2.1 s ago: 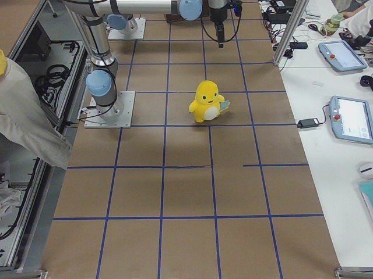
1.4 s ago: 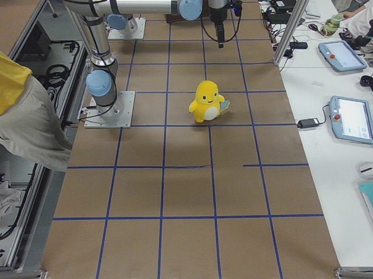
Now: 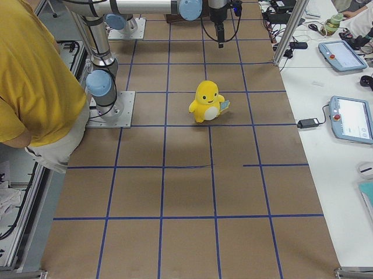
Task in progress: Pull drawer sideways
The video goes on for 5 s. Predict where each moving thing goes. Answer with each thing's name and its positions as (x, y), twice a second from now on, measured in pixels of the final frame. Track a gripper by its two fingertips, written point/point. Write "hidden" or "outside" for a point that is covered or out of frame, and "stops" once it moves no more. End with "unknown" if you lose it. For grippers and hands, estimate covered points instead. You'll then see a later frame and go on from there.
robot's left gripper: outside/(192, 0) (183, 0)/(185, 13) (181, 5)/(182, 19) (187, 1)/(185, 15) outside/(189, 10) outside/(188, 4) outside outside outside stops

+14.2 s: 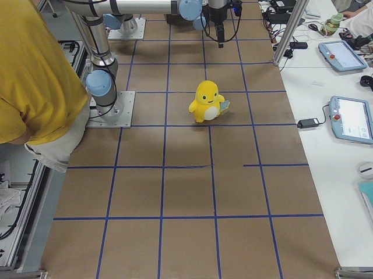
robot's left gripper: outside/(195, 3) (195, 1)/(195, 4) (195, 2)/(194, 5) (195, 3)/(194, 6) (195, 4)/(194, 7) (195, 4)/(194, 7) (195, 5)/(194, 8) (195, 5)/(194, 8) outside/(194, 11) outside/(195, 9) outside/(197, 6)

